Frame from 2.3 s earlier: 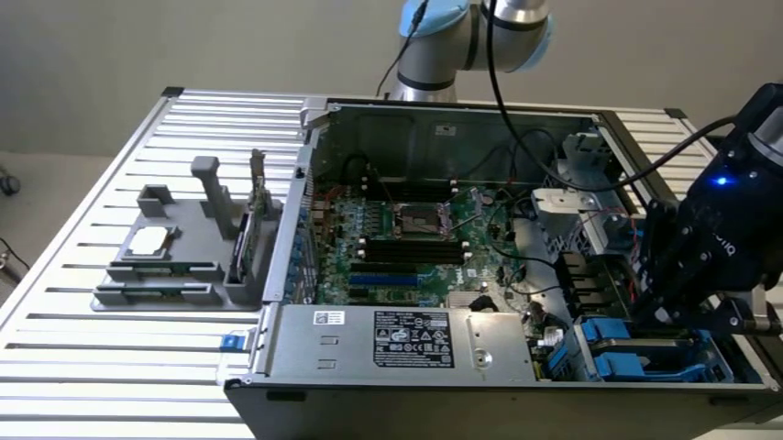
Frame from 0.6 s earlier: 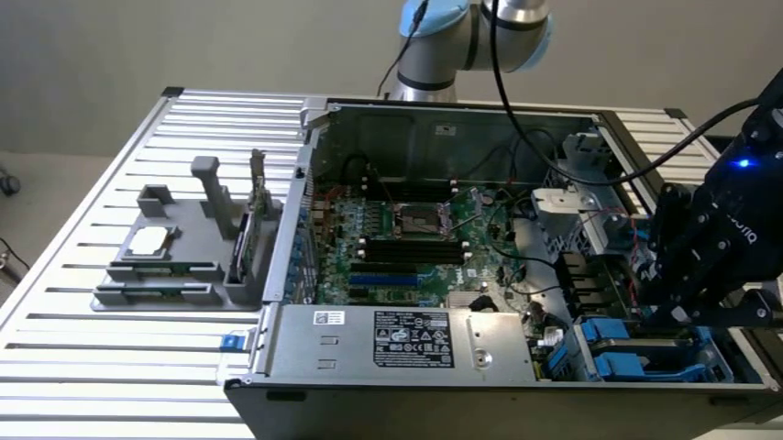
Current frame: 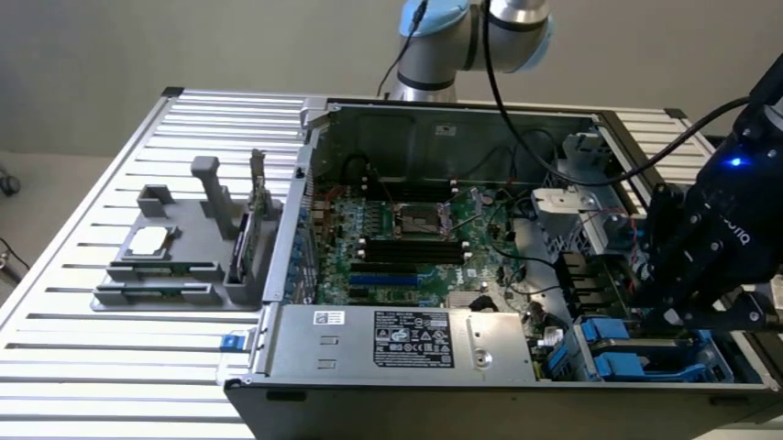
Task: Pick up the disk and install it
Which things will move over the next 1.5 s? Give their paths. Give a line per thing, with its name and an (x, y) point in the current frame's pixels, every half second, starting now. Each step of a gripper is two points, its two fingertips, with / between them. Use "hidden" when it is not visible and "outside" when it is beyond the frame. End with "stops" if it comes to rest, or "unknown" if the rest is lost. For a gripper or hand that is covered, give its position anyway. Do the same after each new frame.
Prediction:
gripper: (644, 332)/(634, 311) (627, 330)/(617, 309) (616, 318)/(614, 314) (615, 316)/(615, 315)

